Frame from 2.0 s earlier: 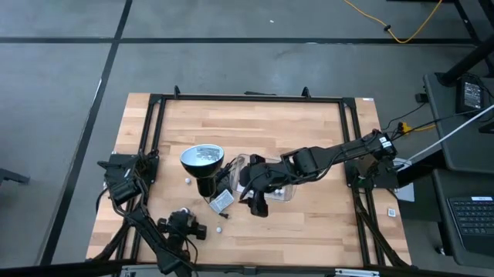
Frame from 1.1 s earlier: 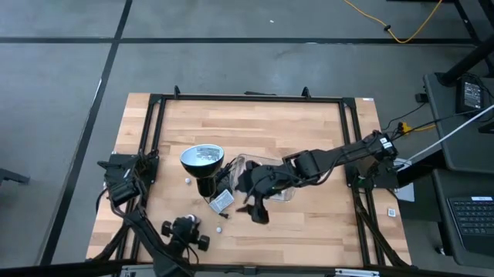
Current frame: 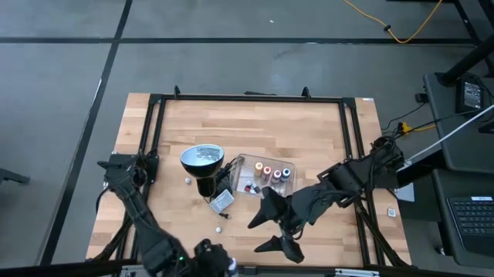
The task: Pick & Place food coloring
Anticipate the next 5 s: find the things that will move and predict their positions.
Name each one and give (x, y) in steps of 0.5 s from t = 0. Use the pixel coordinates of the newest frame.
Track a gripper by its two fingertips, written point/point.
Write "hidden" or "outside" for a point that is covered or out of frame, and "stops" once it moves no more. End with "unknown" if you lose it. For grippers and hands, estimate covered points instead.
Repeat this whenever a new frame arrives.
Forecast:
purple food coloring bottle: (232, 267) (250, 267) (257, 262) (259, 262) (260, 256) (270, 230) (263, 190) (251, 175) (247, 168) stops
robot's left gripper: (231, 275)/outside (247, 274)/outside (253, 265)/(255, 270) (255, 263)/(256, 269) (256, 259)/(259, 266) (250, 250)/(254, 258) (221, 214)/(226, 223) (196, 197)/(201, 208) (201, 182)/(207, 191) (204, 177)/(209, 187) (204, 178)/(210, 187)
robot's right gripper: (256, 250)/(250, 228) (257, 254)/(253, 235) (257, 258)/(255, 239) (257, 256)/(255, 241) (258, 254)/(256, 246) (273, 235)/(272, 227) (264, 191)/(264, 183) (247, 171)/(248, 164) (246, 165)/(247, 159) stops

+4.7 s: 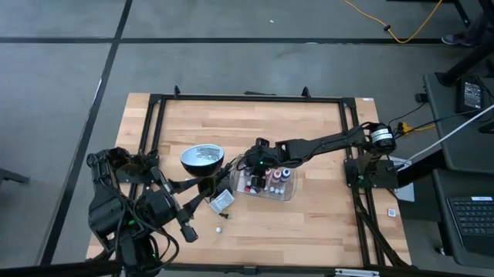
robot's left gripper: (204, 177)/(210, 187) (204, 178)/(210, 187) (207, 181)/(213, 191) (208, 176)/(213, 186) (166, 134)/(168, 145) (154, 94)/(159, 102) (168, 103)/(175, 106) (173, 122)/(178, 123) (177, 145)/(181, 146) (179, 181)/(183, 182) (184, 198)/(188, 200)
robot's right gripper: (247, 168)/(247, 162) (247, 168)/(249, 157) (248, 166)/(251, 152) (250, 146)/(255, 131) (273, 137)/(279, 122) (290, 124)/(296, 107) (290, 119)/(294, 101) (288, 119)/(291, 100) (282, 120)/(285, 102) (284, 122)/(288, 104) (285, 122)/(289, 104)

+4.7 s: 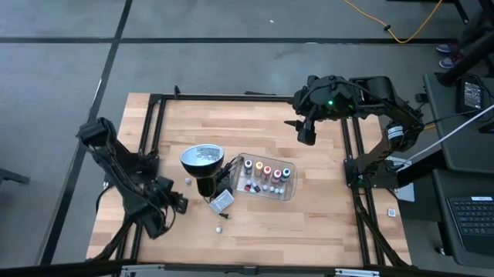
small white-capped bottle: (188, 181) (188, 181) (188, 181) (188, 181) hidden hidden hidden hidden hidden (168, 139) (184, 137)
robot's left gripper: (180, 193)/(183, 194) (185, 200)/(188, 201) (182, 195)/(188, 196) (187, 181)/(194, 182) (189, 180)/(194, 181) (184, 183)/(187, 184) (180, 186)/(182, 188) (170, 204)/(170, 207) (164, 198)/(164, 201) (173, 160)/(172, 163) (192, 137)/(192, 140)
robot's right gripper: (285, 122)/(289, 104) (285, 122)/(289, 104) (286, 123)/(290, 105) (286, 123)/(291, 105) (283, 124)/(288, 107) (278, 127)/(282, 110) (268, 126)/(271, 108) (264, 115)/(270, 97) (264, 115)/(269, 98) (259, 121)/(260, 104) (255, 109)/(255, 96)

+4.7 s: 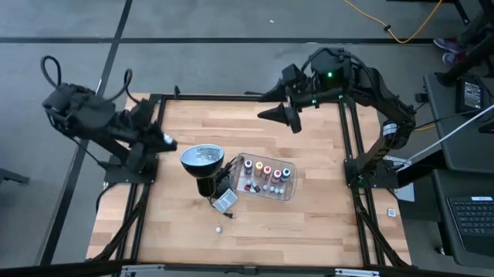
small white-capped bottle: (168, 139) (194, 136) (221, 132) (227, 129) (228, 128) (228, 127) (228, 126) (229, 128) (230, 129) hidden hidden
robot's left gripper: (178, 145)/(178, 148) (203, 136)/(203, 140) (227, 137)/(227, 140) (231, 132)/(231, 135) (231, 132)/(231, 135) (231, 132)/(231, 135) (231, 130)/(231, 133) (230, 129)/(230, 134) (220, 115)/(222, 126) (212, 97)/(215, 110) (206, 91)/(210, 104)
robot's right gripper: (258, 115)/(258, 101) (251, 111)/(251, 98) (238, 124)/(240, 111) (233, 126)/(234, 114) (227, 131)/(229, 119) (226, 129)/(227, 120) (226, 128)/(226, 125) (227, 130)/(227, 127) (234, 130)/(234, 128) (251, 137)/(252, 135) (270, 141)/(272, 139)

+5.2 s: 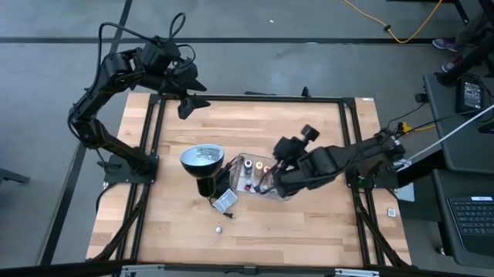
small white-capped bottle: hidden hidden (264, 176) (259, 182) (253, 185) (249, 185) (245, 185) stops
robot's left gripper: (206, 90)/(210, 104) (208, 88)/(212, 102) (212, 85)/(215, 99) (211, 82)/(215, 96) (211, 83)/(215, 96) (211, 83)/(215, 96) stops
robot's right gripper: (280, 140)/(282, 138) (297, 135)/(300, 133) (268, 159)/(269, 157) (258, 176)/(259, 174) (248, 179)/(249, 176) (247, 176)/(248, 174) (247, 175)/(247, 173) (241, 181)/(242, 178) stops

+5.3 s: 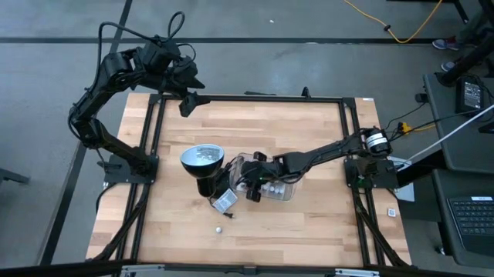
robot's left gripper: (205, 88)/(210, 101) (189, 79)/(199, 90) (197, 87)/(207, 91) (208, 99)/(220, 98) (215, 112)/(228, 111) (205, 132)/(218, 132) (208, 142)/(221, 143) (209, 150)/(221, 152) (211, 150)/(222, 152) (212, 150)/(219, 151) (219, 147)/(221, 148)
robot's right gripper: (242, 181)/(243, 177) (244, 179)/(246, 174) (253, 185)/(255, 172) (254, 174)/(258, 159) (256, 180)/(258, 164) (256, 179)/(258, 163) stops

